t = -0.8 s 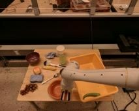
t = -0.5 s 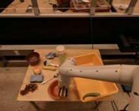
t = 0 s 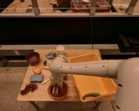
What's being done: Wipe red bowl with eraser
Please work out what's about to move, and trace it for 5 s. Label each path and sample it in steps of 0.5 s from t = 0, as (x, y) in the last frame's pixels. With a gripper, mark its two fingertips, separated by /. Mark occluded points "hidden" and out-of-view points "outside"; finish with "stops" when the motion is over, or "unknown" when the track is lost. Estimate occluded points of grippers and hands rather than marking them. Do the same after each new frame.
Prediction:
striped eraser: (56, 89) (52, 94) (52, 98) (59, 100) (63, 95) (60, 89) (57, 93) (54, 97) (58, 98) (62, 95) (62, 90)
red bowl: (58, 89) (58, 90) (58, 90) (58, 90) (58, 89) (59, 89) (60, 89) (61, 89) stops
robot's right gripper: (55, 85)/(54, 85) (49, 88)/(48, 88) (49, 96)/(48, 96) (59, 97)/(58, 97) (62, 91)/(61, 91) (60, 86)/(59, 85) (50, 85)/(49, 85) (49, 91)/(48, 91) (57, 94)/(56, 94) (61, 92)/(60, 91) (62, 85)/(61, 85)

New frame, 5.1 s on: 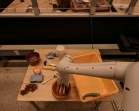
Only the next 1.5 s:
striped eraser: (63, 89) (55, 89) (53, 93) (62, 97)
robot's right gripper: (62, 85)/(61, 85) (55, 85)/(54, 85) (52, 89)/(51, 89) (59, 92)/(58, 92)

